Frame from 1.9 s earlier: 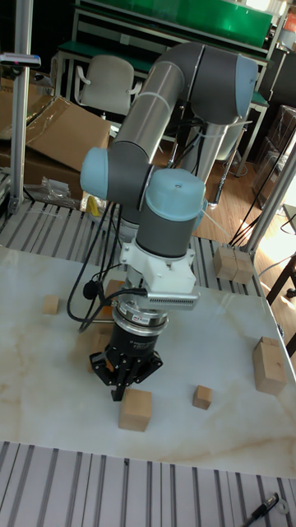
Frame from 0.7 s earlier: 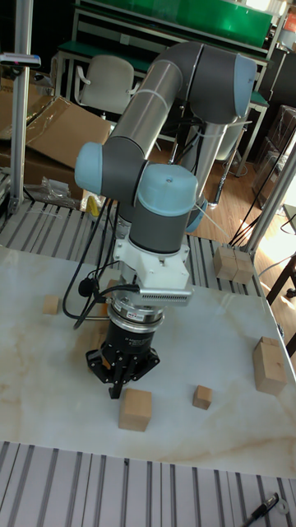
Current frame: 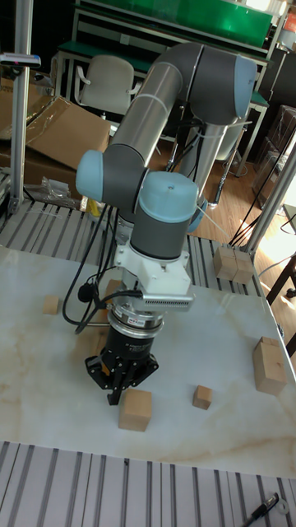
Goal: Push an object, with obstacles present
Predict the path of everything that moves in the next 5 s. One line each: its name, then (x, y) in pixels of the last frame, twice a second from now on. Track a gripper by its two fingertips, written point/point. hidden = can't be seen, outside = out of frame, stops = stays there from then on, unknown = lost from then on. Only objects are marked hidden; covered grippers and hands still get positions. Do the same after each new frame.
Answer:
medium wooden cube: (136, 410) (149, 410) (162, 410) (164, 410) (164, 410) (164, 410) (164, 410) (164, 410) (164, 410) (170, 409) (176, 409)
black two-finger gripper: (111, 404)/(116, 404) (128, 408)/(132, 408) (145, 412)/(149, 412) (144, 410)/(149, 411) (140, 407)/(144, 407) (136, 406)/(140, 406) (129, 406)/(133, 407) (137, 408)/(141, 408) (147, 409)/(151, 410) (151, 409)/(155, 410) (156, 409)/(160, 410)

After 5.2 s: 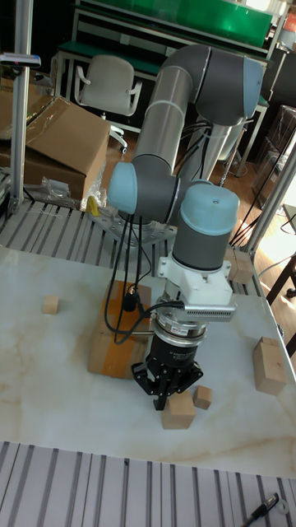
medium wooden cube: (178, 409) (178, 409) (178, 409) (178, 409) (178, 409) (177, 409) (176, 404) (174, 398) (173, 393) (174, 391) (175, 385)
black two-finger gripper: (157, 409)/(161, 410) (162, 417)/(166, 418) (167, 425)/(171, 425) (172, 431)/(177, 432) (177, 435)/(182, 435) (183, 439)/(187, 439) (182, 430)/(186, 431) (181, 422)/(185, 423) (180, 414)/(184, 414) (176, 410)/(181, 411) (173, 404)/(178, 404)

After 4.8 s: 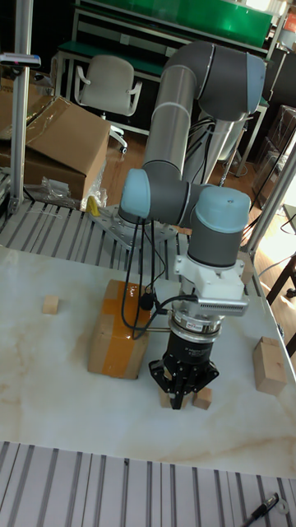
medium wooden cube: (175, 389) (175, 380) (175, 373) (177, 367) (179, 361) (181, 355) (182, 350) (182, 348) (182, 345) stops
black two-finger gripper: (174, 408)/(179, 408) (172, 397)/(176, 397) (173, 388)/(177, 389) (175, 382)/(179, 382) (178, 376)/(182, 376) (183, 370)/(187, 370) (187, 364)/(191, 365) (187, 360)/(191, 361) (187, 356)/(191, 357) stops

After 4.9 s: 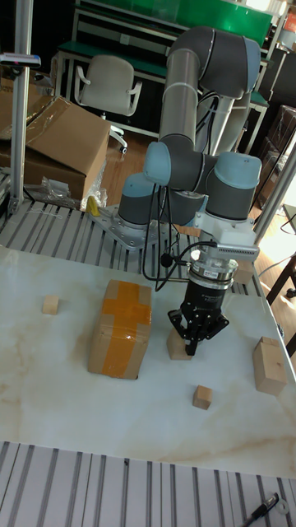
medium wooden cube: (182, 344) (182, 344) (182, 344) (184, 344) (185, 344) (190, 344) (193, 343) stops
cardboard box with orange tape: (121, 329) (121, 329) (121, 329) (118, 328) (116, 327) stops
black two-finger gripper: (189, 354)/(192, 355) (180, 354)/(184, 354) (172, 354)/(175, 354) (172, 351)/(176, 351) (173, 347)/(176, 348) (177, 346)/(181, 346) (181, 345)/(184, 345) (181, 343)/(185, 344) (180, 340)/(183, 341) (178, 334)/(182, 335) (178, 326)/(182, 327)

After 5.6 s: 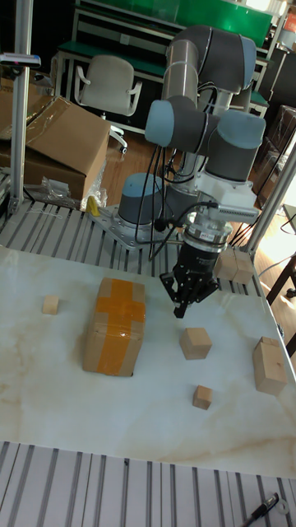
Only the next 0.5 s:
black two-finger gripper: (178, 317)/(181, 318) (179, 304)/(183, 305)

